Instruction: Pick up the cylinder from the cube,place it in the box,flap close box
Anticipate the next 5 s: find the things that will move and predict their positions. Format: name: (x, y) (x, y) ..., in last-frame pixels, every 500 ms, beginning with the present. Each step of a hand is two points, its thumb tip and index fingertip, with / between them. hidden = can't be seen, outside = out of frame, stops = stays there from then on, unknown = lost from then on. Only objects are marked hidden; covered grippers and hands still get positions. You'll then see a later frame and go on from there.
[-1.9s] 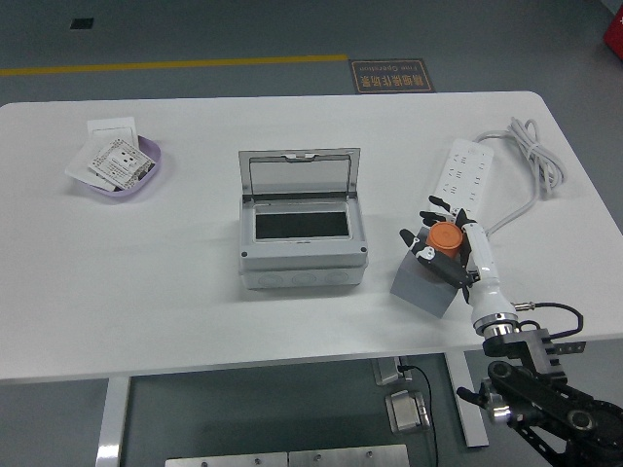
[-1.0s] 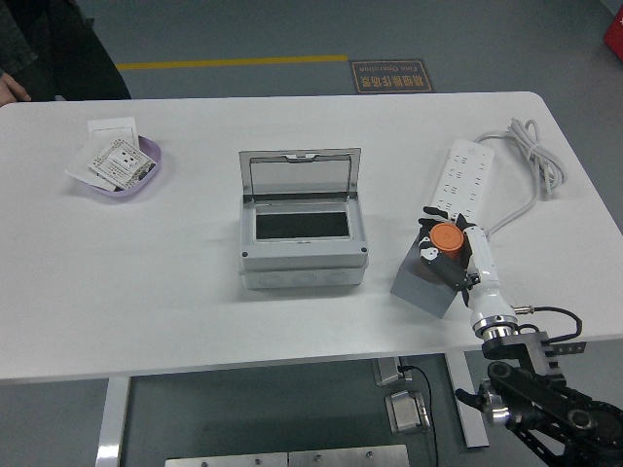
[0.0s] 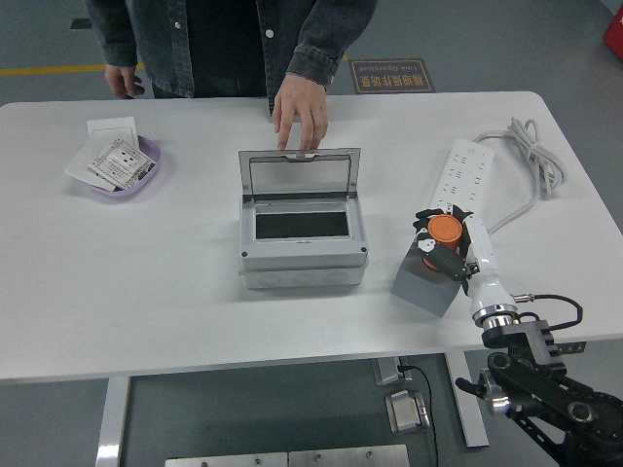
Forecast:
orange cylinder: (440, 241) (402, 222) (365, 205) (333, 201) (314, 207) (314, 205) (315, 219) (313, 230) (300, 233) stops
black and white robot hand: (420, 230)/(418, 215) (376, 219)/(375, 199) (337, 208)/(334, 188) (306, 207)/(300, 190) (288, 215)/(282, 196) (283, 210)/(279, 192) (265, 214)/(278, 191) (253, 215)/(277, 186) (257, 200)/(282, 169) (267, 168)/(294, 138) (276, 115)/(305, 93)
human hand on the left: (133, 91)/(128, 98) (164, 93)/(154, 99) (180, 95)/(168, 100) stops
human hand on the right: (275, 130)/(281, 149) (283, 145)/(284, 174) (288, 154)/(285, 189) stops

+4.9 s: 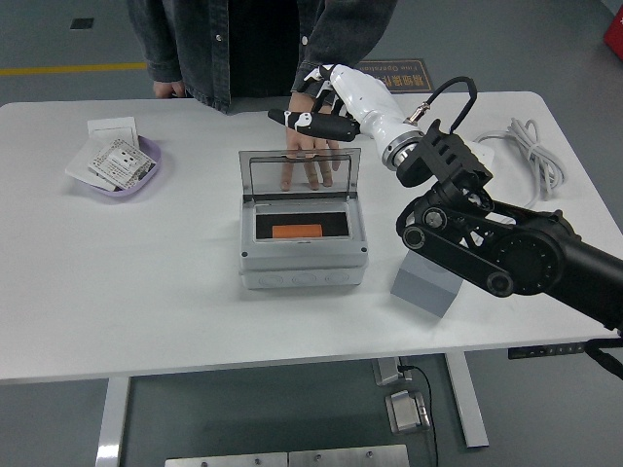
transparent box lid: (300, 174) (300, 174) (300, 174) (300, 175) (300, 181) (300, 189) (300, 204) (301, 219) stops
black and white robot hand: (270, 114)/(299, 90) (300, 119)/(327, 107) (296, 142)/(324, 125) (299, 166)/(325, 145) (303, 185)/(328, 161) (310, 203)/(333, 177) (326, 216)/(348, 190) (343, 215)/(364, 191) (405, 184)/(422, 172) (502, 159)/(494, 135) (586, 150)/(567, 109)
human hand on the left: (182, 95)/(166, 100) (182, 95)/(166, 100) (182, 95)/(166, 100) (182, 95)/(166, 100) (182, 95)/(166, 100) (182, 94)/(170, 99) (189, 76)/(186, 84) (181, 48)/(179, 55) outside outside outside
human hand on the right: (289, 154)/(285, 190) (289, 154)/(284, 190) (288, 154)/(284, 190) (288, 154)/(284, 190) (288, 153)/(285, 189) (287, 152)/(285, 189) (288, 154)/(284, 190) (286, 153)/(285, 189) (141, 99)/(140, 117) outside outside

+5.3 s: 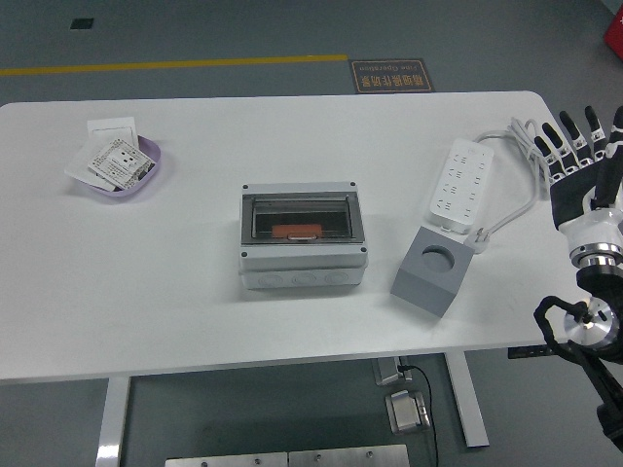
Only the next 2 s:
black and white robot hand: (619, 148)/(620, 108) (621, 148)/(621, 107) (620, 136)/(621, 93) stops

